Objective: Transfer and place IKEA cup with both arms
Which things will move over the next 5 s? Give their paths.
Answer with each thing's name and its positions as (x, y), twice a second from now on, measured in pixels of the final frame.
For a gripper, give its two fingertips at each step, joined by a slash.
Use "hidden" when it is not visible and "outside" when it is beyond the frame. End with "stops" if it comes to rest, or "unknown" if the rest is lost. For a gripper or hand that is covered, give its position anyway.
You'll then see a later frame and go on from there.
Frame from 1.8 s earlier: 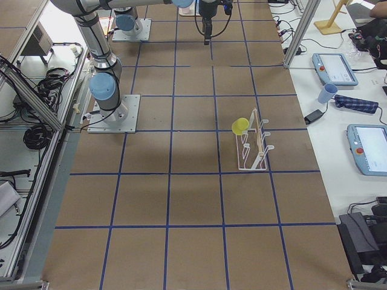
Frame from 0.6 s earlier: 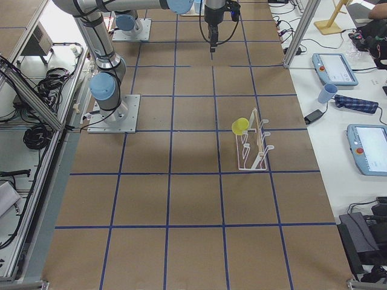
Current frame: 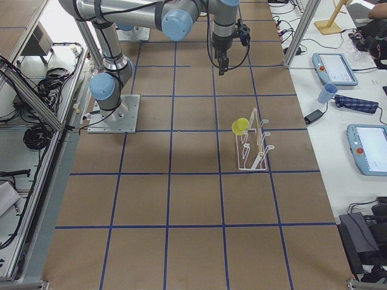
yellow cup: (240, 126) (240, 126) (240, 126) (240, 126) (240, 126) (240, 126) (240, 126) (240, 126) (239, 124) (238, 118) (236, 112)
robot's right gripper: (217, 59)/(221, 74) (226, 86)/(232, 102) (227, 99)/(240, 113) (231, 109)/(247, 119) (233, 115)/(250, 124) (233, 118)/(250, 126) (233, 119)/(250, 127) (234, 120)/(250, 128) (235, 121)/(248, 127) (237, 120)/(249, 126) (235, 113)/(248, 119)

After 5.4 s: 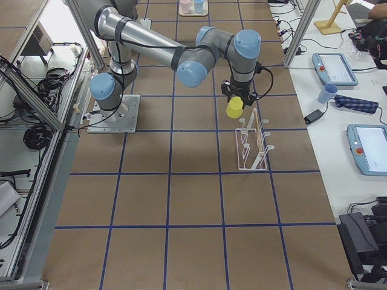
yellow cup: (235, 107) (229, 86) (223, 65) (217, 44) hidden hidden hidden hidden hidden hidden hidden
robot's left gripper: outside outside outside outside outside outside outside (208, 0)/outside stops
robot's right gripper: (230, 101)/(243, 107) (225, 87)/(237, 93) (220, 57)/(232, 65) (215, 28)/(226, 37) (213, 3)/(224, 12) outside outside stops

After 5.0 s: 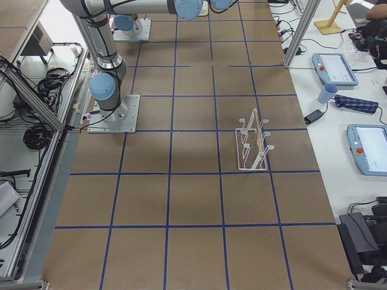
robot's left gripper: (206, 0)/outside outside outside outside outside (207, 2)/(207, 1) (207, 7)/(207, 7) outside outside outside outside
robot's right gripper: outside outside outside outside outside outside outside/(211, 9) (190, 15)/(202, 30) (189, 25)/(198, 42) (197, 33)/(205, 48) (209, 36)/(211, 50)

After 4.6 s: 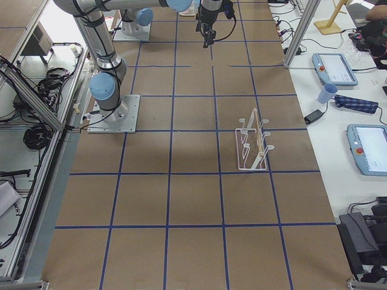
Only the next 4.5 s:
robot's right gripper: (200, 33)/(206, 48) (209, 36)/(210, 50) (204, 38)/(205, 51) (206, 36)/(207, 48) (214, 35)/(215, 47) stops

